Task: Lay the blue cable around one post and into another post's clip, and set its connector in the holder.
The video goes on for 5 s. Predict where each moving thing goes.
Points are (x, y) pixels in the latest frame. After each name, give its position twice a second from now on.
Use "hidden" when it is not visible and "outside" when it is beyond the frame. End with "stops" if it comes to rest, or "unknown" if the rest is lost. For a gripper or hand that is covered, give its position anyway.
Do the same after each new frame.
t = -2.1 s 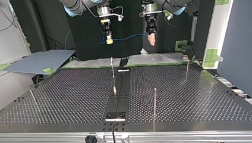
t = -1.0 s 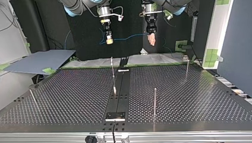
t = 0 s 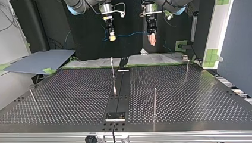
blue cable: (138, 33) (139, 33) (140, 33) (140, 34) (138, 38) (138, 47) (138, 56) (139, 65) (141, 74) (142, 84) (140, 91)
robot's left gripper: (152, 39) (152, 39) (155, 40) (155, 40) (157, 40) (158, 51) (162, 61) (173, 73) (179, 84) (182, 95) (176, 104)
robot's right gripper: (113, 38) (115, 36) (115, 36) (114, 36) (107, 45) (106, 54) (101, 64) (92, 72) (96, 79) (100, 86) (95, 94)

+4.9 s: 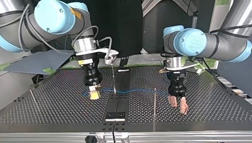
blue cable: (140, 90) (139, 95) (138, 95) (137, 94) (135, 94) (133, 94) (133, 94) (132, 91) (132, 88) stops
robot's left gripper: (178, 102) (175, 109) (172, 111) (169, 104) (163, 99) (163, 98) (161, 98) stops
robot's right gripper: (96, 92) (94, 97) (94, 96) (91, 93) (86, 88) (77, 84) (69, 77) (74, 65) (77, 53) (80, 43) (80, 46)

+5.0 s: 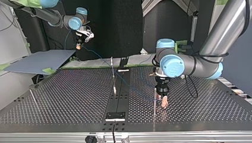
blue cable: (131, 87) (132, 85) (132, 84) (133, 81) (133, 81) stops
robot's right gripper: (80, 46) (79, 46) (81, 40) (84, 33) (85, 32) (83, 38) (84, 43) (82, 49) (77, 54) (72, 60) (71, 61)

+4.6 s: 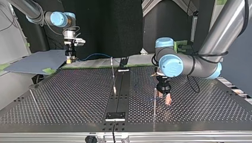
robot's left gripper: (163, 96) (159, 95) (160, 94) (157, 89) (160, 88) (166, 82) (172, 75) (188, 82) (187, 87) (186, 92) (191, 97)
robot's right gripper: (71, 61) (71, 60) (74, 57) stops

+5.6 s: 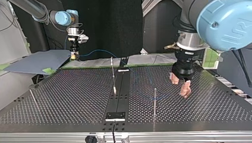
robot's left gripper: (180, 81) (179, 78) (179, 78) (178, 78) (178, 78) (178, 78) (178, 78) (178, 78) (166, 73) (150, 64) (132, 50)

